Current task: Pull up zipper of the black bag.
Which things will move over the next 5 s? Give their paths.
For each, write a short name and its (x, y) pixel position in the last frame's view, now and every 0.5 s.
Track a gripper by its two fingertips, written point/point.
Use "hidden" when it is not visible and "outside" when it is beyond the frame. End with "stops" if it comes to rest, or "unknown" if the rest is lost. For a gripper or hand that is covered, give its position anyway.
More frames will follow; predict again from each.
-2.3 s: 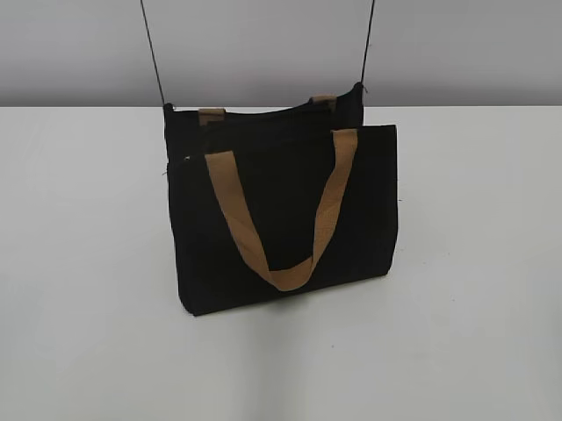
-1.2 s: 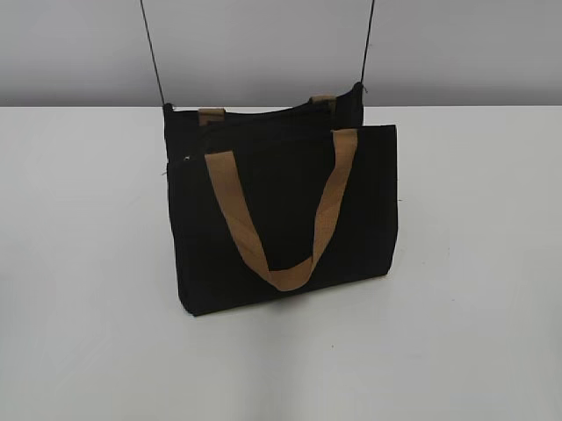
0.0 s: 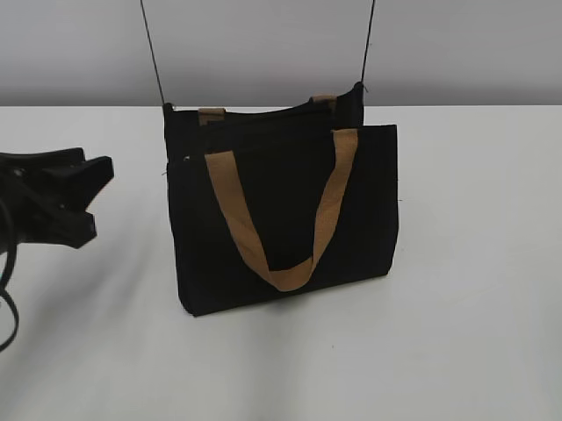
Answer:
metal zipper pull with ring: (186, 159) (186, 159) (188, 159) (174, 156) (180, 145) (194, 141) stops
robot's left gripper: (88, 160)/(113, 169) (152, 213)/(175, 227) (185, 204)/(206, 220) (192, 217)/(192, 218) (151, 152)/(151, 152) (133, 121)/(133, 121) (132, 101)/(132, 101) (133, 91)/(133, 91) stops
robot's right gripper: outside outside outside outside outside outside outside (434, 232)/(456, 207) (271, 170)/(288, 148) (200, 150)/(218, 130) (195, 147)/(208, 134)

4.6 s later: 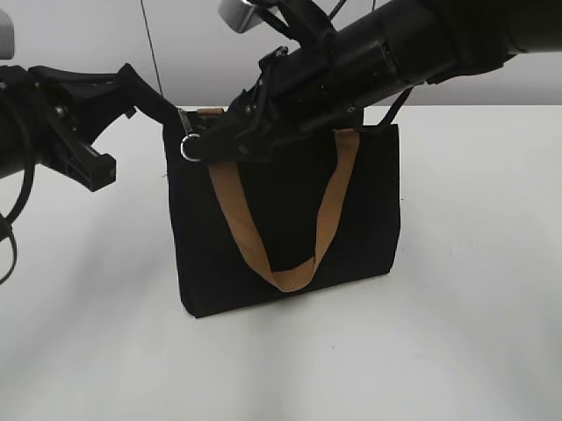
metal zipper pull with ring: (191, 139) (191, 139) (191, 139) (188, 137) (188, 129) (201, 134) (243, 126) (313, 110) (346, 109) (338, 117) (338, 117)
robot's left gripper: (133, 88)/(133, 88) (133, 88)/(133, 88) (133, 88)/(133, 88) (133, 89)/(133, 89) (124, 132)/(124, 132) (115, 162)/(115, 162) (113, 168)/(113, 168) (111, 171)/(111, 171) (107, 175)/(107, 176) (64, 196)/(102, 200) (28, 222)/(69, 225)
robot's right gripper: (199, 152)/(217, 132) (195, 147)/(208, 134) (191, 152)/(202, 142) (194, 144)/(194, 144) (195, 120)/(195, 120) (225, 138)/(225, 138) (266, 122)/(266, 122) (342, 101)/(342, 101) (370, 101)/(371, 101) (355, 113)/(373, 105) (417, 181)/(438, 162)

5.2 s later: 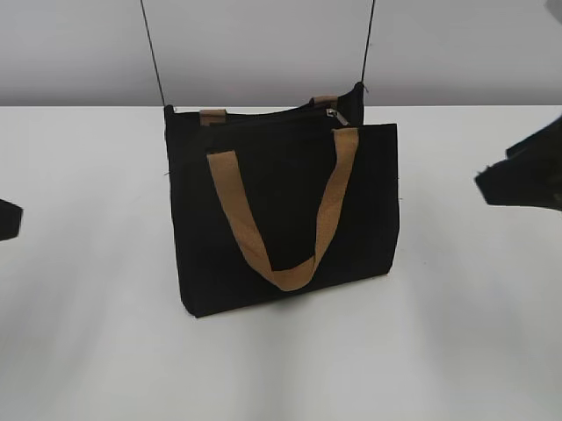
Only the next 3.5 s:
robot's left gripper: outside/(18, 223) outside outside stops
robot's right gripper: (490, 191)/(516, 168) outside outside stops

